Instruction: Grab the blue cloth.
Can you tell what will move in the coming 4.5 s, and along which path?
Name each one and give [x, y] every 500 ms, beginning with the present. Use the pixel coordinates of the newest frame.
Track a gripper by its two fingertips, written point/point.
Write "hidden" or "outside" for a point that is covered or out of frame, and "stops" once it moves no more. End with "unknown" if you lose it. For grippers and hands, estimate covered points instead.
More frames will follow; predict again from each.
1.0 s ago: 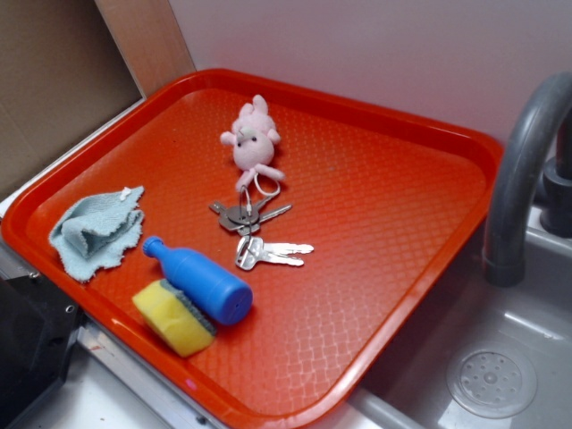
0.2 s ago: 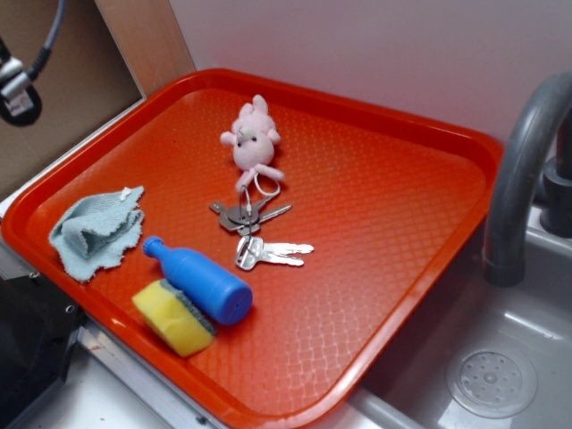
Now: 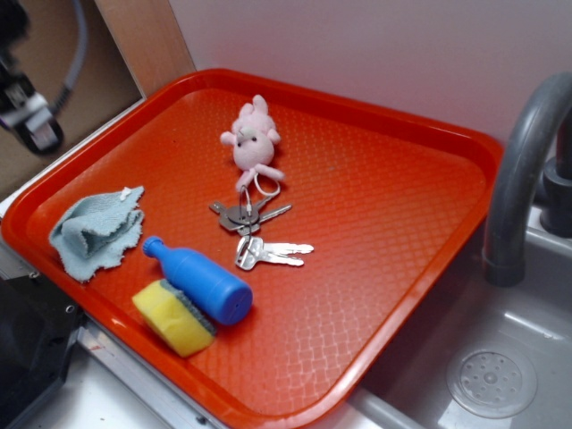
light blue cloth: [97, 231] [97, 232] [96, 232] [92, 231] [89, 230] [89, 229] [89, 228] [89, 226] [92, 221] [119, 135]
black robot gripper: [50, 150]/[13, 118] [82, 198]/[52, 167] [113, 247]/[91, 215] [96, 223]/[71, 190] [79, 198]/[52, 164] [81, 210]/[49, 168] [89, 242]/[58, 198] [96, 266]/[68, 224] [97, 256]/[81, 232] [121, 152]/[106, 130]

